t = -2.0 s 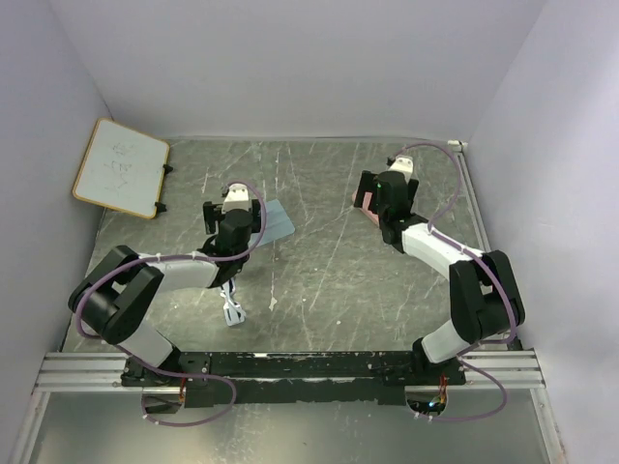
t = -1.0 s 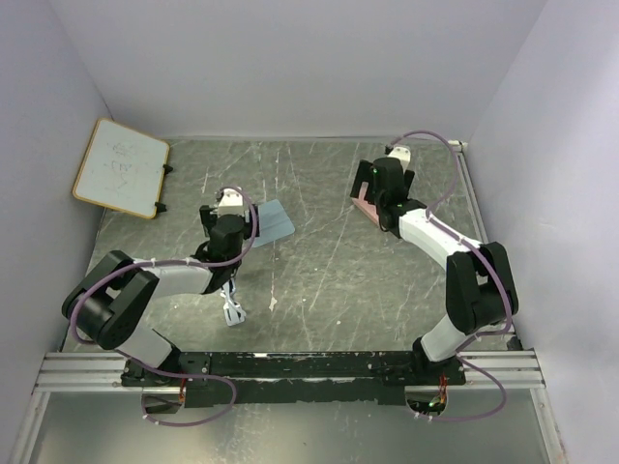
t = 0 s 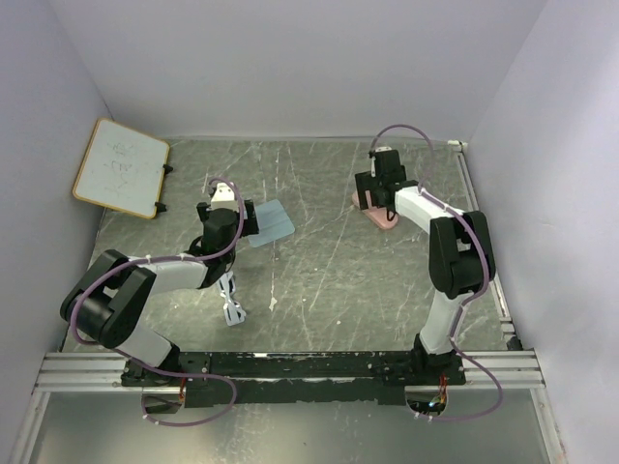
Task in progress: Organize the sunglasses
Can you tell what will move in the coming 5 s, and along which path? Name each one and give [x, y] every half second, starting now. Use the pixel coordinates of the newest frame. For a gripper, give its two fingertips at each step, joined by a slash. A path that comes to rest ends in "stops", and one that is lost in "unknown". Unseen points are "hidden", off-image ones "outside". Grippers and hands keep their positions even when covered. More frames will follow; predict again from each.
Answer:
pink glasses case: [374, 210] [374, 210] [369, 211] [363, 209] stops
robot's right gripper: [366, 203]/[393, 198] [358, 208]/[384, 203] [355, 214]/[378, 209] [347, 207]/[371, 203] [349, 212]/[370, 208] [349, 212]/[371, 207] [350, 209]/[368, 204] [349, 210]/[368, 205] stops

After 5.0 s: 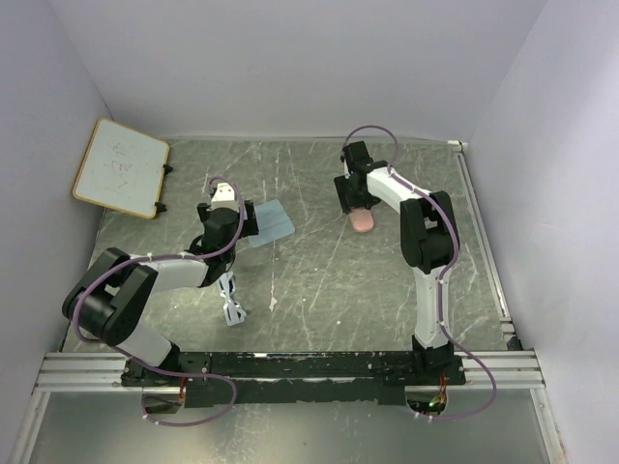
pink glasses case: [359, 211] [353, 214] [333, 200] [317, 195] [311, 189] [307, 194] [295, 201] [288, 206] [285, 200] stops
robot's left gripper: [221, 214]/[251, 213] [222, 214]/[252, 213] [225, 213]/[255, 213] [230, 208]/[257, 209] [245, 197]/[266, 201] [266, 198]/[276, 208] [271, 190]/[277, 204] [274, 191]/[279, 204] [276, 191]/[281, 205] [275, 188]/[279, 200] [276, 190]/[279, 200]
robot's right gripper: [347, 212]/[364, 208] [342, 214]/[359, 210] [321, 202]/[336, 196] [306, 200]/[316, 191] [302, 197]/[307, 187] [299, 200]/[304, 190] [287, 208]/[291, 196] [280, 214]/[284, 202] [278, 208]/[281, 196] stops

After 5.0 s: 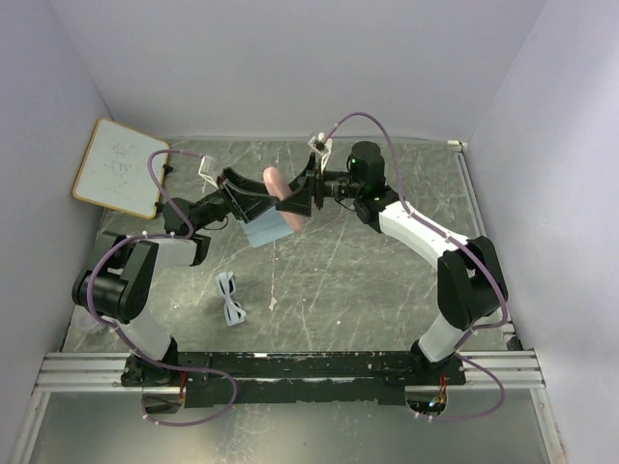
pink glasses case: [283, 198] [283, 199] [283, 199] [286, 201] [288, 200] [290, 195] [291, 194] [289, 197] [299, 200] [306, 222] [315, 228]
robot's left gripper: [276, 190]/[279, 200] [277, 191]/[278, 199] [277, 191]/[278, 199] [278, 195]/[279, 202] [279, 194]/[279, 202] [278, 196]/[279, 203] [279, 196]/[279, 202] [275, 194]/[277, 207] [257, 174]/[268, 195] [247, 173]/[260, 189] [245, 177]/[257, 192]
robot's right gripper: [276, 207]/[280, 195] [275, 207]/[279, 195] [275, 207]/[279, 195] [280, 208]/[284, 196] [281, 206]/[285, 195] [286, 197]/[288, 187] [289, 192]/[290, 182] [288, 197]/[287, 186] [294, 197]/[296, 187] [297, 215]/[303, 211] [307, 223]/[315, 221]

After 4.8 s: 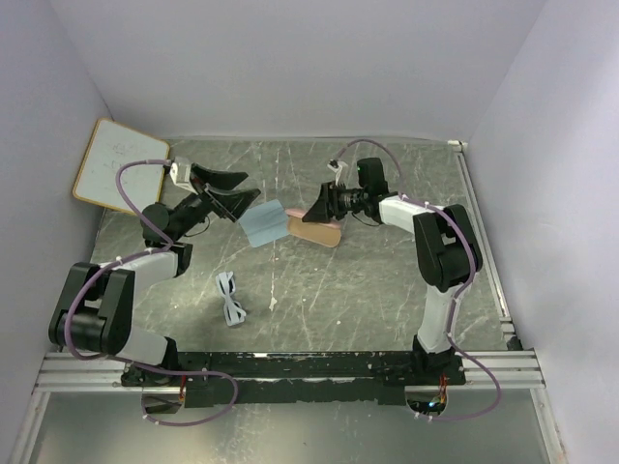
pink glasses case: [313, 227] [317, 230] [319, 226] [323, 221] [323, 220] stops
robot's left gripper: [246, 175]/[259, 191] [245, 178]/[256, 193] [248, 181]/[258, 196] [248, 182]/[258, 197] [249, 183]/[259, 197] [250, 186]/[260, 199] [252, 189]/[263, 201] stops
robot's right gripper: [304, 219]/[312, 216] [308, 221]/[316, 220] [309, 217]/[321, 215] [316, 207]/[334, 204] [327, 208]/[330, 207] [337, 238]/[337, 238] [325, 252]/[325, 252] [324, 248]/[324, 248] [333, 238]/[333, 238] stops

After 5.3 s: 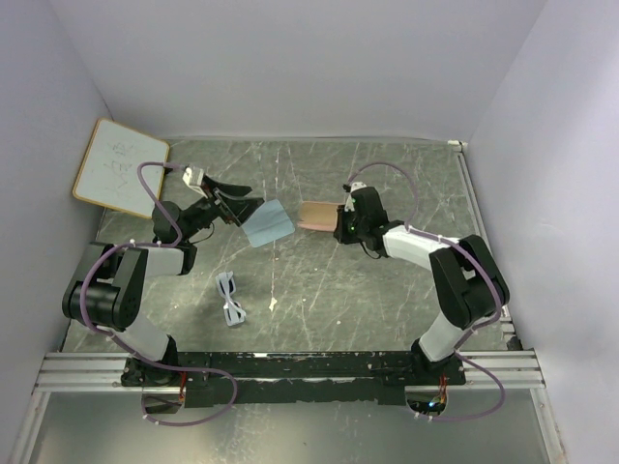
robot's left gripper: [252, 190]/[264, 201] [233, 188]/[254, 189] [223, 199]/[247, 193] [225, 224]/[244, 217] [235, 217]/[247, 213] [238, 217]/[245, 214] stops
robot's right gripper: [334, 235]/[336, 235] [306, 227]/[325, 222] [281, 207]/[299, 201] [276, 206]/[291, 200] [276, 207]/[290, 201] [273, 203]/[287, 197] [273, 203]/[284, 198] [273, 206]/[282, 202] stops

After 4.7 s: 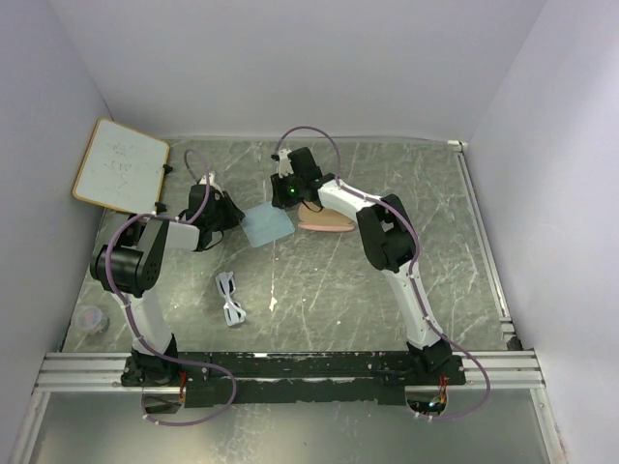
light blue cleaning cloth: [266, 223] [266, 223] [267, 223] [271, 217] [277, 220] [287, 240] [292, 265] [297, 291] stops
robot's left gripper: [240, 217]/[245, 216] [243, 217]/[244, 217] [245, 214]/[245, 214] [251, 201]/[251, 201] [257, 203]/[257, 203] [263, 221]/[263, 221] [275, 257]/[275, 257] [278, 281]/[278, 281] [276, 282]/[276, 282] [276, 277]/[276, 277] [276, 270]/[276, 270]
robot's right gripper: [273, 205]/[278, 203] [275, 205]/[276, 204] [277, 207]/[277, 207] [280, 198]/[280, 198] [288, 207]/[288, 207] [303, 233]/[303, 233] [305, 263]/[305, 263] [310, 282]/[310, 282] [315, 297]/[315, 297] [316, 289]/[316, 289] [316, 284]/[316, 283]

